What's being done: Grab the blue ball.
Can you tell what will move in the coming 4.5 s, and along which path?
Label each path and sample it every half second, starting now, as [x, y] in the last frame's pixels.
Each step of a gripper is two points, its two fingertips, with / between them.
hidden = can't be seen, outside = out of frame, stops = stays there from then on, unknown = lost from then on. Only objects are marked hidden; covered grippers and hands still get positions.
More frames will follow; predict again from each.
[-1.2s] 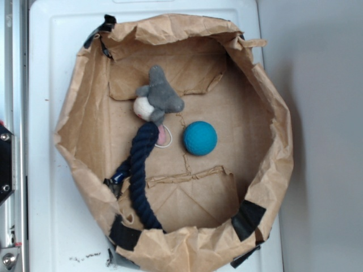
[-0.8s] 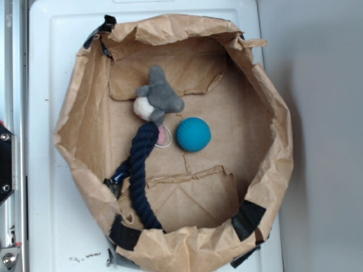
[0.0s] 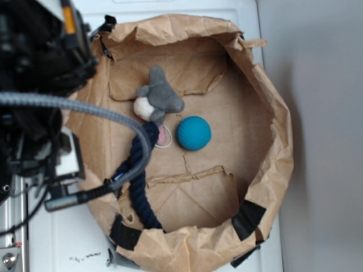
black robot gripper: [75, 152]/[75, 79] [88, 150]/[87, 78] [159, 139]/[158, 73] [216, 130]/[214, 69] [210, 131]/[211, 69] [198, 144]/[204, 83] [181, 164]/[195, 107] [187, 159]/[200, 111] [194, 149]/[202, 113] [191, 148]/[198, 110]

